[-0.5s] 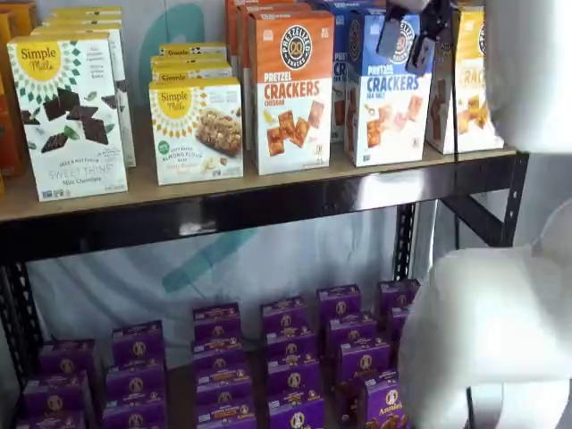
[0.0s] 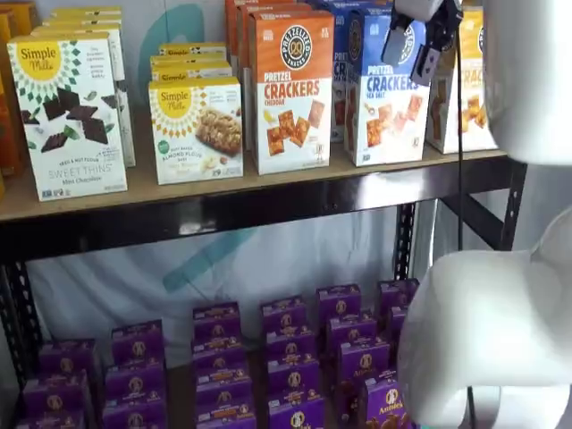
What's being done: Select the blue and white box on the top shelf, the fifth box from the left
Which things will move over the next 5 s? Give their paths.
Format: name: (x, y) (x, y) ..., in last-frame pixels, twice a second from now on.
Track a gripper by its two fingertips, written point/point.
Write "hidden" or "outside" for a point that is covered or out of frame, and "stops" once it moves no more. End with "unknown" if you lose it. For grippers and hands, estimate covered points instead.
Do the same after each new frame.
black two-finger gripper: (390, 63)/(419, 83) (382, 40)/(405, 56) (373, 17)/(390, 30) (373, 15)/(388, 26) (376, 22)/(391, 34) (378, 31)/(392, 44) (379, 39)/(393, 50) (380, 45)/(394, 56) (380, 49)/(393, 58) (380, 52)/(391, 60) (381, 54)/(390, 60)

